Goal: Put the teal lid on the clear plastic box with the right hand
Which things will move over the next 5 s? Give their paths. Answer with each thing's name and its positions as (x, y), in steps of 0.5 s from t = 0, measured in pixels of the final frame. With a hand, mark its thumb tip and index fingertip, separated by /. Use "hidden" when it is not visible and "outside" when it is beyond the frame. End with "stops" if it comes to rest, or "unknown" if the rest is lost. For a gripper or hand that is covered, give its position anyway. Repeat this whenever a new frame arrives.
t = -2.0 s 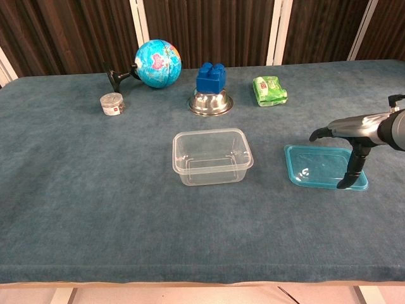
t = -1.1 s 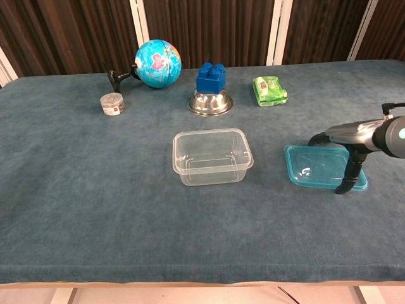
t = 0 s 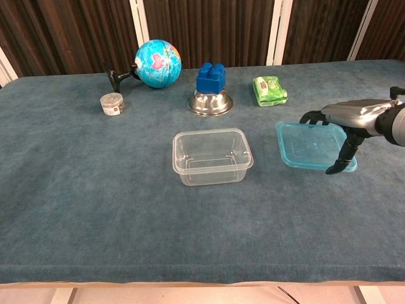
teal plastic lid: (316, 146) (282, 124) (234, 128) (212, 137) (220, 141) (215, 140) (212, 143) (212, 147) (213, 149) stops
right robot hand: (327, 173)/(301, 123) (297, 152)/(264, 99) (250, 157)/(218, 103) (227, 166)/(198, 112) (233, 168)/(206, 117) (227, 168)/(202, 115) (224, 171)/(200, 118) (223, 174)/(199, 122) (223, 176)/(200, 125) (225, 177)/(202, 127) (228, 178)/(205, 127)

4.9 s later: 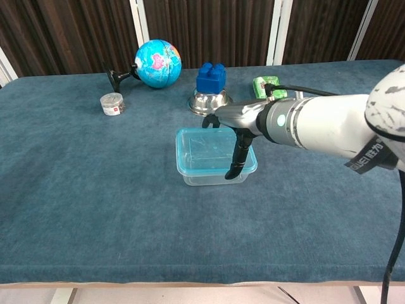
right robot hand: (227, 178)/(204, 127) (235, 180)/(208, 127) (245, 170)/(215, 118) (226, 148)/(204, 112) (211, 153)/(197, 126) (205, 158)/(194, 133) (206, 156)/(195, 136) (206, 155)/(196, 137) (208, 156)/(198, 137) (212, 156)/(201, 137) (214, 156)/(204, 138)

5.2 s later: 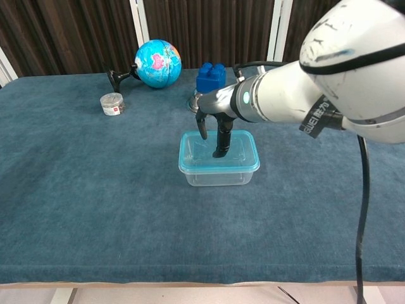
right robot hand: (215, 156)/(205, 139) (215, 155)/(206, 139) (219, 149)/(205, 126) (228, 144)/(208, 122) (237, 152)/(221, 141) (228, 168)/(210, 155) (222, 173)/(203, 158) (222, 176)/(202, 161) (222, 178)/(202, 162) (223, 177)/(203, 162) (251, 160)/(221, 132)

